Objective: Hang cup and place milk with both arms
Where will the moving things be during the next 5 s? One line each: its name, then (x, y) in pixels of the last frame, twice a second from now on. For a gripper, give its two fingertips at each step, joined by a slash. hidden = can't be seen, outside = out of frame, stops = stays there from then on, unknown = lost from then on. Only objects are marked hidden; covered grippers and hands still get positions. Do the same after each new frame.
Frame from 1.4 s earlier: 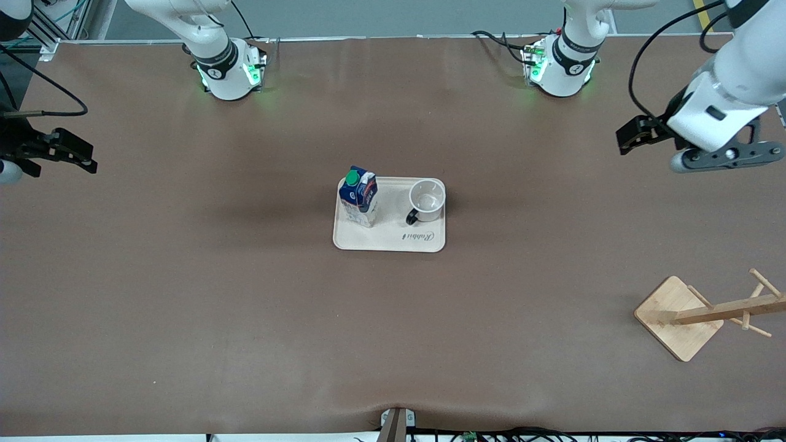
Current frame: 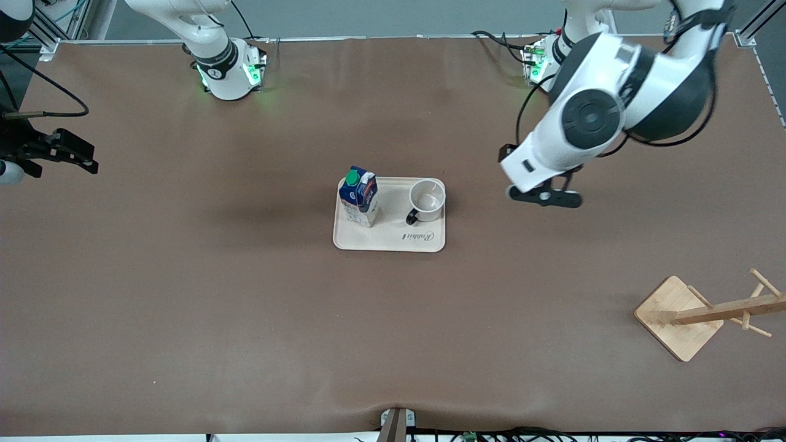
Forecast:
white smiley mug: (426, 200) (426, 200) (426, 200) (426, 200) hidden hidden (454, 234) (522, 256) (597, 259) (643, 249) (688, 239)
robot's left gripper: (512, 161)/(554, 165) (478, 172)/(512, 189) (449, 183)/(476, 203) (424, 195)/(444, 213) (427, 207)/(436, 216) (429, 213)/(430, 214) (454, 243)/(456, 245) (539, 267)/(542, 268) (625, 263)/(627, 263) (687, 259)/(689, 259) (728, 251)/(731, 252)
robot's right gripper: (43, 173)/(95, 169) (43, 173)/(95, 169) (61, 182)/(110, 178) (81, 191)/(129, 185) (95, 198)/(141, 192) (97, 200)/(142, 199) (171, 191)/(215, 197) (244, 184)/(283, 193) (312, 186)/(348, 196) (329, 184)/(364, 194) (336, 181)/(370, 192)

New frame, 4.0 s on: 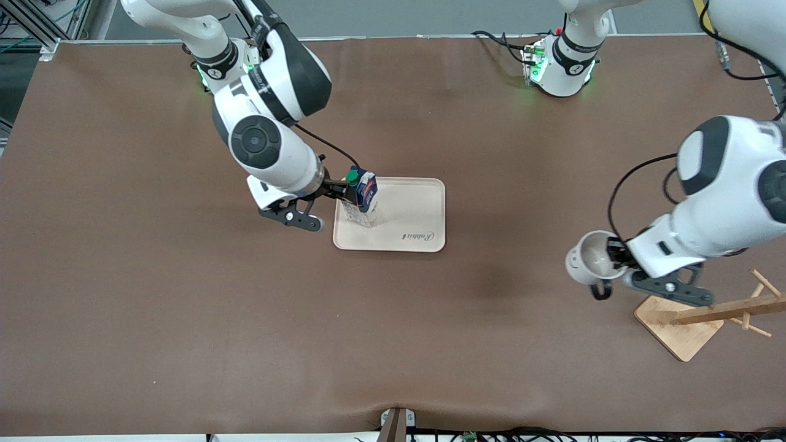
blue and white milk carton: (359, 196) (359, 196) (359, 196) (359, 196) (359, 196) (354, 199) (294, 203) (211, 209) (165, 210) (169, 205) (171, 203)
white smiley mug: (593, 260) (639, 250) (684, 240) (717, 233) (734, 230) (746, 236) (742, 238) (736, 241) (732, 243) (734, 243) (745, 244)
robot's left gripper: (617, 263)/(620, 264) (682, 259)/(685, 260) (728, 252)/(730, 253) (743, 236)/(746, 237) (762, 237)/(765, 238) (774, 244)/(777, 246) (770, 247)/(773, 248) (764, 247)/(767, 248) (757, 252)/(760, 254) (761, 252)/(764, 253) (768, 252)/(771, 254)
robot's right gripper: (310, 186)/(346, 197) (327, 184)/(363, 195) (335, 182)/(370, 192) (338, 179)/(372, 189) (346, 178)/(368, 185) (349, 180)/(367, 187) (277, 182)/(297, 190) (164, 198)/(184, 200) (130, 199)/(150, 199) (142, 195)/(161, 194) (141, 190)/(160, 190)

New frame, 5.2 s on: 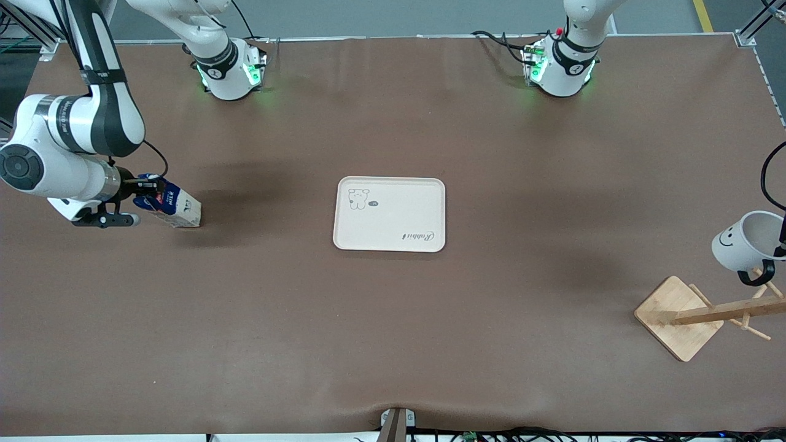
white smiley mug: (749, 244) (751, 252) (741, 277) (734, 291) (734, 290) (735, 289) (740, 278) (740, 278) (738, 282) stops
robot's left gripper: (776, 253)/(779, 254) (778, 260)/(781, 262) (766, 260)/outside (736, 232)/(783, 250) (704, 218)/(752, 229) (666, 211)/(711, 209) (667, 201)/(716, 197) (668, 160)/(723, 154) (669, 149)/(724, 145) (667, 150)/(722, 147) (659, 154)/(712, 152)
robot's right gripper: (140, 189)/(159, 189) (133, 189)/(166, 189) (132, 190)/(168, 189) (115, 195)/(154, 194) (67, 191)/(117, 189) (72, 201)/(121, 210) (44, 199)/(95, 204) (45, 179)/(95, 180) (40, 169)/(92, 167) (27, 158)/(81, 156) (24, 158)/(78, 156)

